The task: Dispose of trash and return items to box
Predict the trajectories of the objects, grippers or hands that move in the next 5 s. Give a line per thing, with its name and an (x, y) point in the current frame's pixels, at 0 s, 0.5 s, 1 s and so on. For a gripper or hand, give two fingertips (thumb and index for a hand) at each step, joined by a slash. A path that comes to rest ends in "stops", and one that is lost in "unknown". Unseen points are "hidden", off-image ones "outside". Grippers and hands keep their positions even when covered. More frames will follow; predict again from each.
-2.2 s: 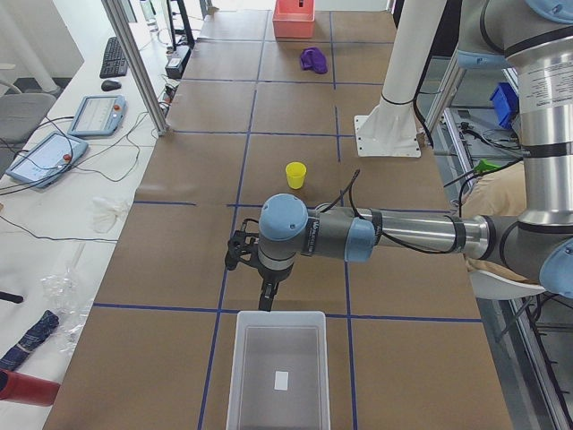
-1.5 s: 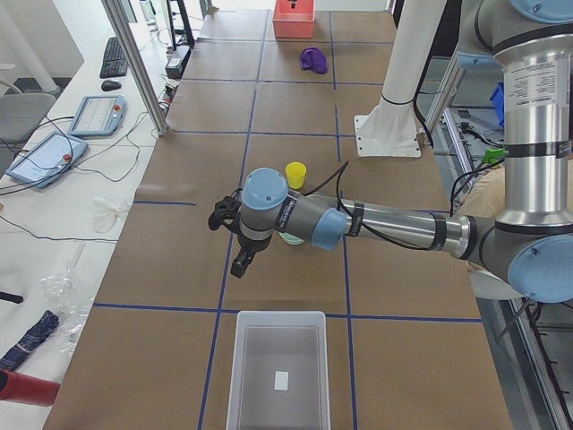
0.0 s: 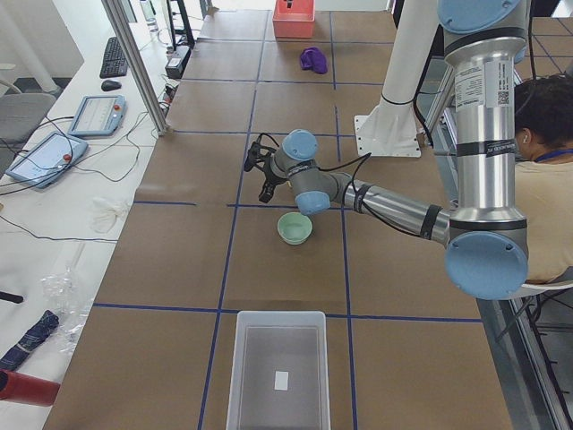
yellow cup: hidden hidden hidden (295, 175) (284, 178) (272, 182) (272, 237) (273, 303) (279, 331) (286, 336) (294, 342)
robot's left gripper: (261, 198)/(270, 175) (283, 192)/(284, 172) (290, 180)/(289, 166) (296, 183)/(296, 172) (296, 180)/(296, 179) (272, 186)/(272, 186) (254, 238)/(255, 238) (258, 313)/(259, 312) (265, 340)/(266, 339) (278, 342)/(279, 341) (295, 345)/(297, 341)

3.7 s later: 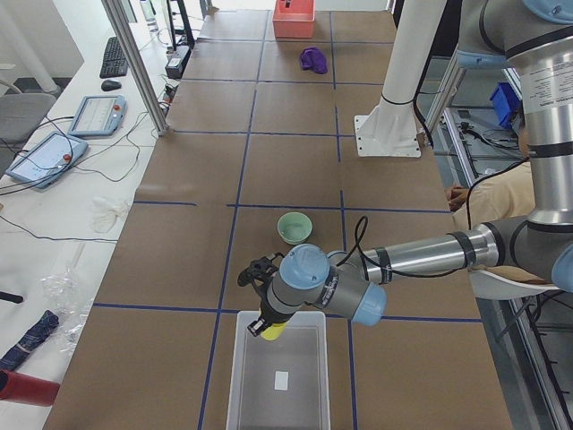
yellow cup: (274, 327) (281, 333) (289, 338) (296, 344) stops
purple cloth: (313, 60) (313, 60) (313, 60) (313, 60) (313, 60) (313, 60) (313, 60) (313, 59) (308, 56) (305, 46) (302, 33)
person's hand: (457, 189)/(447, 190) (457, 189)/(447, 190) (457, 188)/(447, 189) (457, 188)/(447, 189) (457, 189)/(447, 189) (456, 190)/(447, 188) (456, 191)/(448, 189) (461, 188)/(452, 187) (485, 171)/(476, 169) (492, 166)/(486, 164) (497, 165)/(492, 162)
robot's left gripper: (262, 328)/(263, 327) (269, 341)/(270, 340) (286, 344)/(287, 343) (295, 345)/(300, 340) (283, 334)/(295, 323) (257, 306)/(280, 284) (244, 292)/(269, 272) (241, 289)/(266, 269) (239, 287)/(264, 267) (238, 280)/(262, 259) (236, 274)/(259, 253)
robot's right gripper: (288, 11)/(284, 4) (288, 11)/(284, 4) (288, 11)/(284, 4) (288, 11)/(283, 5) (287, 15)/(282, 9) (294, 39)/(291, 33) (307, 57)/(303, 49) (311, 63)/(308, 59) (304, 55)/(304, 55) (296, 25)/(296, 25) outside

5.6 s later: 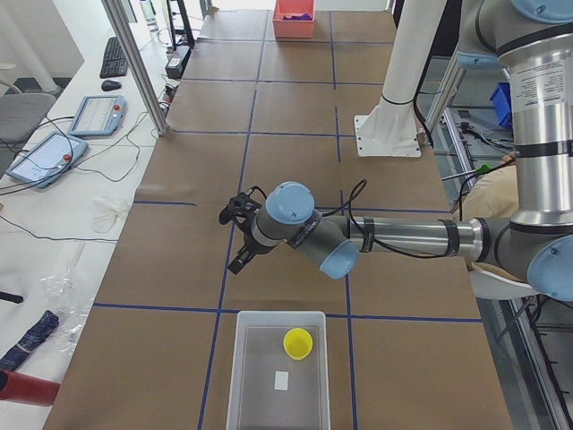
light green bowl: hidden hidden (294, 227) (292, 227) (291, 227) (294, 227) (285, 261) (273, 303) (262, 345) (262, 366) (266, 382)
person's hand: (502, 163)/(500, 159) outside outside outside (525, 154)/(518, 150) outside outside outside (514, 159)/(512, 153) (509, 162)/(505, 159) (503, 165)/(497, 167)
robot's left gripper: (235, 267)/(256, 243) (250, 260)/(263, 235) (274, 255)/(279, 231) (288, 248)/(288, 232) (291, 241)/(291, 240) (294, 240)/(294, 240) (276, 271)/(276, 270) (244, 334)/(245, 333) (249, 369)/(250, 368) (255, 369)/(256, 367) (251, 371)/(261, 353)
robot's right gripper: outside (292, 3)/outside (288, 20)/(285, 13) stops

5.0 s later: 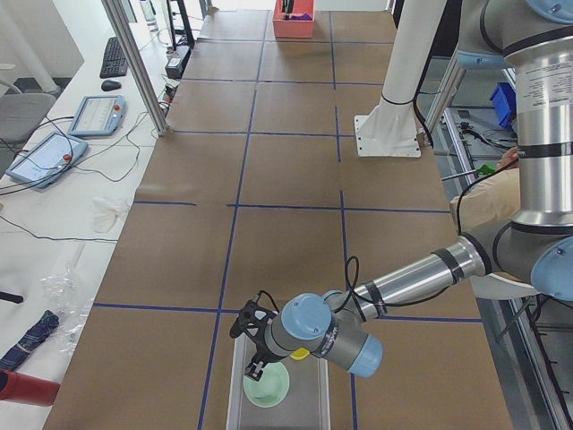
robot's left gripper: (250, 368)/(260, 350) (241, 319)/(257, 292) (279, 310)/(289, 279) (287, 308)/(292, 275) (286, 314)/(291, 280) stops
robot's right gripper: (287, 23)/(284, 16) (286, 23)/(285, 16) (292, 26)/(290, 18) (297, 20)/(295, 12) (298, 17)/(296, 9) (301, 12)/(300, 5) stops

